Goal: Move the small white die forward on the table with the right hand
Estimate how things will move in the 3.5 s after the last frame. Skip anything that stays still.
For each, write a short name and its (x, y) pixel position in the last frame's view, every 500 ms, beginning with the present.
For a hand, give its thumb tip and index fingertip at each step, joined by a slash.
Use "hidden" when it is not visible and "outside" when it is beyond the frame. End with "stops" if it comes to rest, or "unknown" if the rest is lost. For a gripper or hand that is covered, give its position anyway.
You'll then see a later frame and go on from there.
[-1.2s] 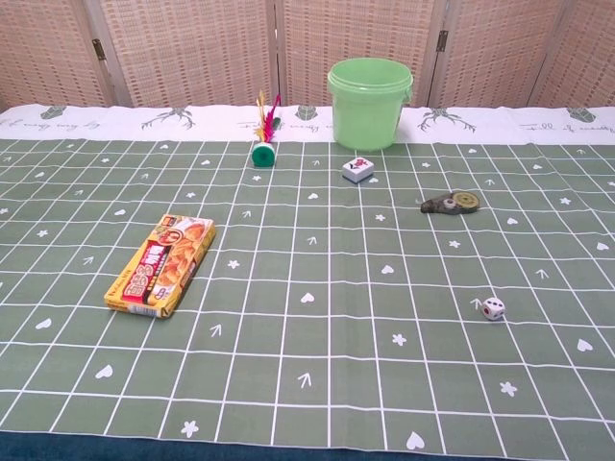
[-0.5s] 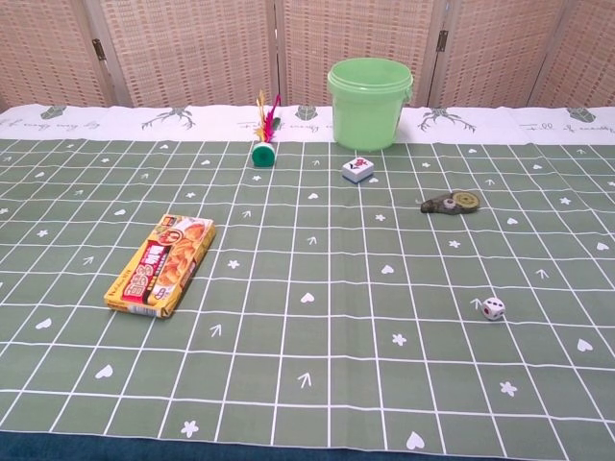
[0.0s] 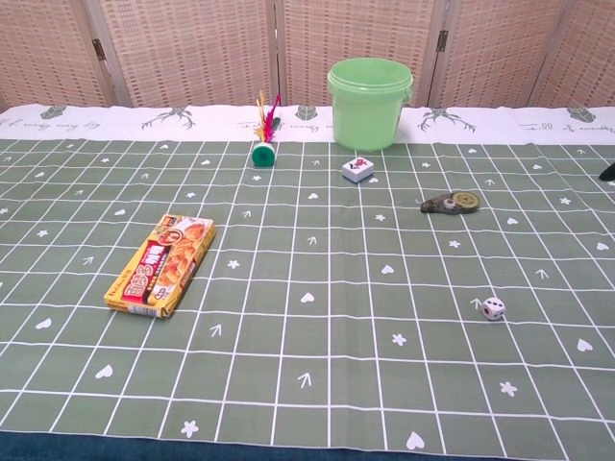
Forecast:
small white die: (493, 308) (493, 308) (493, 308) (493, 309) (491, 271) (465, 209) (472, 233) (480, 237)
right robot hand: (613, 230)/(600, 178) (532, 296)/(500, 259) (501, 316)/(479, 287) (498, 319)/(486, 300) (493, 278)/(487, 261) (499, 190)/(483, 129) (587, 196)/(559, 114) outside

